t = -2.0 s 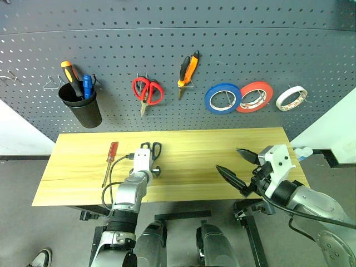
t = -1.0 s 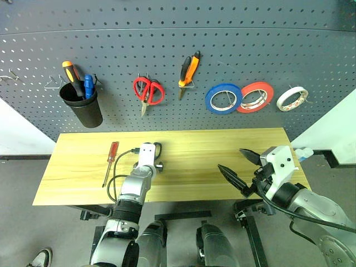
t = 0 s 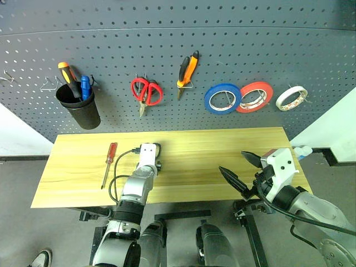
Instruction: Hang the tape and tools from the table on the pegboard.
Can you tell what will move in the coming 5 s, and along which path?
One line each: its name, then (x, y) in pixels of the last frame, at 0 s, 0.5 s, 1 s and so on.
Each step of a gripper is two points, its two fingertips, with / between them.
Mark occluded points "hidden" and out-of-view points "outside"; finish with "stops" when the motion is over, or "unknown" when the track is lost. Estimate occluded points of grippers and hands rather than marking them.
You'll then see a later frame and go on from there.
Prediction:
blue-handled scissors: (150, 159) (150, 158) (149, 158) (152, 158) (158, 153) (164, 146) (168, 141) (160, 125) (149, 107) (146, 105) (146, 105)
left gripper: (141, 164)/(159, 164) (145, 164)/(153, 164) (146, 164)/(150, 164) (149, 164)/(152, 165) (154, 158)/(157, 159) (158, 151)/(163, 154) (160, 146)/(165, 148) (152, 131)/(158, 134) (142, 115)/(147, 117) stops
right gripper: (219, 166)/(241, 151) (219, 166)/(241, 151) (219, 165)/(242, 150) (220, 162)/(242, 146) (239, 151)/(260, 134) (270, 145)/(286, 121) (283, 144)/(298, 119) (288, 143)/(303, 118) (291, 141)/(306, 117) stops

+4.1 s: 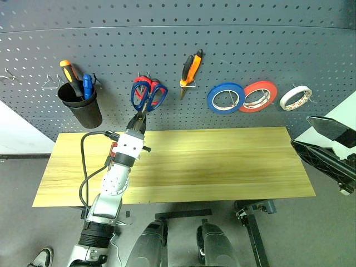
left gripper: (140, 112)/(145, 113) (141, 112)/(146, 114) (141, 113)/(147, 114) (142, 113)/(148, 115) (143, 112)/(148, 113) (139, 114)/(147, 116) (137, 126)/(149, 132) (134, 139)/(151, 148) (113, 150)/(135, 155) (99, 156)/(124, 157) (95, 156)/(120, 155)
right gripper: (291, 141)/(306, 117) (291, 141)/(307, 118) (291, 142)/(307, 119) (290, 144)/(307, 120) (290, 146)/(307, 122) (290, 147)/(307, 124) (290, 147)/(308, 124) (291, 147)/(309, 125) (293, 154)/(309, 130) (304, 157)/(319, 130) (312, 154)/(324, 122)

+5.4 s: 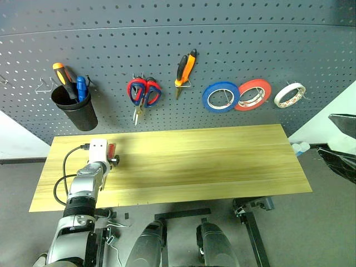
red-handled screwdriver: (110, 160) (110, 160) (110, 160) (110, 165) (111, 164) (113, 164) (114, 164) (115, 165) (120, 164) (134, 149) (139, 136)
left gripper: (94, 156)/(118, 156) (95, 159)/(117, 158) (98, 157)/(117, 157) (108, 159)/(113, 160) (110, 159)/(115, 159) (112, 158)/(116, 159) (113, 158)/(118, 159) (114, 159)/(118, 160) (120, 158)/(125, 159) (135, 142)/(141, 145) (140, 127)/(148, 132)
right gripper: (317, 149)/(328, 116) (313, 145)/(325, 112) (312, 146)/(324, 114) (312, 146)/(324, 113) (273, 158)/(286, 130) (235, 170)/(247, 146) (209, 171)/(222, 149) (196, 170)/(211, 150) (194, 170)/(209, 150) (197, 171)/(211, 151) (201, 170)/(213, 150)

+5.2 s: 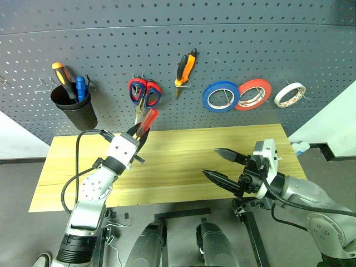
blue-handled scissors: (142, 101) (145, 101) (146, 101) (149, 102) (149, 102) (150, 102) (150, 102) (152, 109) (153, 115) (153, 121) (152, 122)
red-handled screwdriver: (141, 131) (124, 97) (121, 69) (101, 53) (74, 52) (76, 75) (83, 96) (91, 103) (99, 110) (104, 117) (103, 118)
left gripper: (141, 122)/(150, 127) (122, 86)/(135, 92) (118, 57)/(133, 64) (97, 38)/(113, 46) (68, 37)/(84, 44) (64, 57)/(84, 61) (55, 53)/(94, 63) (94, 91)/(124, 103) (133, 129)/(154, 143) (149, 164)/(164, 177) (136, 190)/(152, 200)
right gripper: (202, 170)/(214, 149) (213, 165)/(222, 138) (232, 155)/(241, 126) (259, 150)/(270, 122) (263, 146)/(274, 119) (265, 143)/(278, 116) (271, 142)/(285, 115) (256, 148)/(273, 130) (241, 155)/(261, 146) (234, 168)/(258, 168) (242, 191)/(268, 192)

